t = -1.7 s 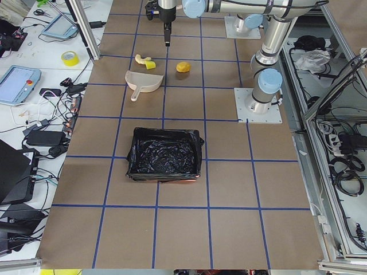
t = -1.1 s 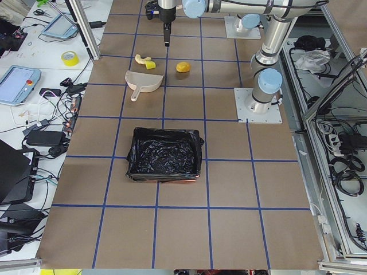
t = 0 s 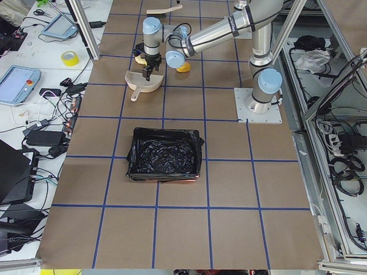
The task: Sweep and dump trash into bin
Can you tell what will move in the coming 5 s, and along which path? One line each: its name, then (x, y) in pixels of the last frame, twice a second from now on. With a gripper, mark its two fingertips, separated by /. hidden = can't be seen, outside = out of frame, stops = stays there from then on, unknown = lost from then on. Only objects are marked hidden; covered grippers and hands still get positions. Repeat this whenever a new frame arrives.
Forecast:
beige hand brush with black bristles: (163, 11) (163, 11) (163, 11) (163, 11) (162, 11) (161, 11) (160, 11) (155, 18) (151, 25) (147, 34) (147, 44)
robot's left gripper: (148, 80)/(156, 71) (135, 87)/(150, 84) (128, 92)/(144, 94) (127, 94)/(143, 96) (128, 95)/(142, 96) (132, 95)/(138, 96) (133, 94)/(139, 95) stops
robot's right gripper: (178, 4)/outside (178, 10)/(174, 4) (177, 12)/(174, 7) (177, 13)/(174, 8) (176, 12)/(175, 9) (176, 11)/(175, 10) (175, 9)/(174, 8) (173, 9)/(173, 7) (168, 19)/(169, 18) (160, 37)/(161, 36) (163, 48)/(164, 47)

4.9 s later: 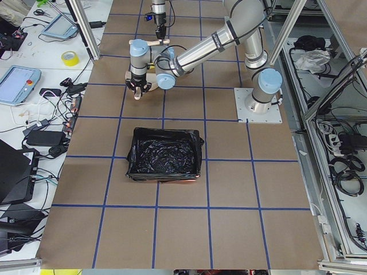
beige dustpan: (143, 82) (143, 82) (143, 82) (143, 82) (143, 82) (143, 82) (146, 80) (158, 79) (169, 80) (175, 82) (180, 84)
beige hand brush with black bristles: (147, 44) hidden hidden hidden hidden hidden (152, 33) (161, 26) (170, 30) (175, 41) (180, 52)
yellow sponge piece: (150, 65) (151, 69) (151, 73) (152, 76) (152, 78) (153, 79) (157, 78) (170, 76) (181, 77) (187, 79) (192, 81)
robot's left gripper: (136, 94)/(141, 95) (136, 94)/(141, 95) (136, 94)/(141, 95) (136, 94)/(141, 95) (136, 94)/(141, 95) (136, 94)/(141, 95) (136, 92)/(142, 93) (152, 89)/(158, 90) (168, 90)/(174, 91) (173, 94)/(179, 95) (175, 95)/(180, 96)
robot's right gripper: (162, 47)/(163, 45) (166, 55)/(167, 54) (168, 61)/(169, 60) (170, 68)/(171, 67) (171, 71)/(173, 70) (168, 63)/(169, 62) (166, 46)/(167, 45) (176, 21)/(177, 20) (191, 27)/(191, 26) (194, 39)/(195, 38) (197, 50)/(197, 49)

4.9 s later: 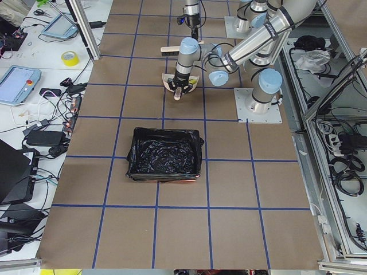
beige dustpan: (180, 84) (180, 84) (180, 84) (180, 84) (180, 84) (180, 83) (178, 81) (172, 75) (165, 69) (158, 63) (150, 57)
beige hand brush with black bristles: (179, 51) (181, 57) (183, 63) (182, 66) (180, 66) (178, 65) (177, 60) (179, 61) (177, 54) (170, 40) (162, 26)
yellow-brown potato: hidden hidden hidden (189, 73) (188, 74) (187, 74) (185, 74) hidden (165, 65) (156, 60) (147, 54)
yellow sponge piece: (192, 81) (192, 81) (192, 81) (192, 81) (192, 82) (192, 82) (189, 80) hidden hidden hidden (162, 56)
robot's left gripper: (175, 95)/(180, 96) (175, 95)/(180, 96) (175, 95)/(180, 96) (175, 95)/(180, 96) (174, 95)/(180, 96) (174, 95)/(179, 97) (172, 94)/(178, 95) (168, 92)/(174, 93) (165, 86)/(170, 86) (158, 78)/(164, 77) (158, 86)/(164, 84)
robot's right gripper: (196, 48)/(197, 47) (198, 56)/(199, 55) (200, 60)/(200, 58) (201, 66)/(201, 65) (200, 69)/(200, 68) (195, 64)/(195, 63) (194, 60)/(194, 58) (199, 61)/(199, 60) (195, 57)/(195, 56) (187, 44)/(187, 42) (177, 26)/(177, 25)

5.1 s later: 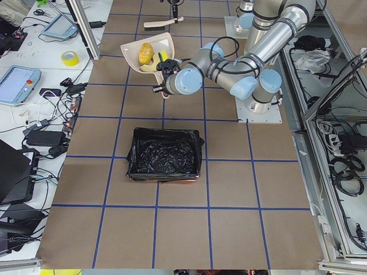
beige dustpan: (149, 56) (156, 88) (164, 120) (167, 145) (155, 139) (142, 134) (129, 109) (114, 75) (126, 76) (137, 78) (141, 80)
beige hand brush with black bristles: (162, 24) (161, 19) (160, 13) (160, 9) (161, 10) stops
yellow-brown potato: (146, 53) (153, 84) (161, 114) (166, 139) (158, 144) (150, 148) (146, 149) stops
yellow sponge piece: (162, 56) (171, 86) (180, 115) (186, 140) (183, 142) (179, 145) stops
curved croissant: (151, 65) (160, 94) (169, 123) (175, 148) (167, 153) (159, 158) (156, 160) stops
robot's left gripper: (159, 89)/(166, 87) (174, 125)/(181, 123) (184, 156)/(191, 153) (190, 168)/(198, 165) (176, 162)/(186, 162) (153, 142)/(164, 145) (104, 82)/(113, 89) (101, 63)/(106, 70) (113, 77)/(119, 81) (130, 90)/(136, 92) (136, 95)/(141, 96)
robot's right gripper: (176, 24)/(176, 23) (171, 9)/(172, 8) (172, 9)/(173, 8) (173, 10)/(173, 9) (174, 11)/(174, 10) (175, 12)/(175, 12) (175, 12)/(176, 12) (176, 13)/(176, 13) (175, 13)/(176, 13) (175, 11)/(176, 10) (174, 2)/(175, 0)

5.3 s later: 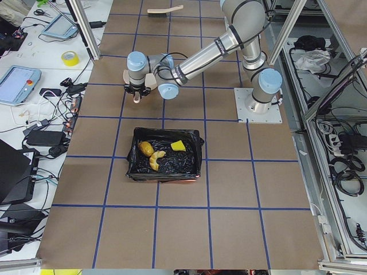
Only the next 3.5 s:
robot's left gripper: (135, 97)/(141, 97) (136, 98)/(142, 98) (132, 96)/(146, 96) (136, 83)/(152, 81) (156, 70)/(169, 61) (171, 64)/(176, 52) (167, 50)/(166, 39) (166, 48)/(165, 37)

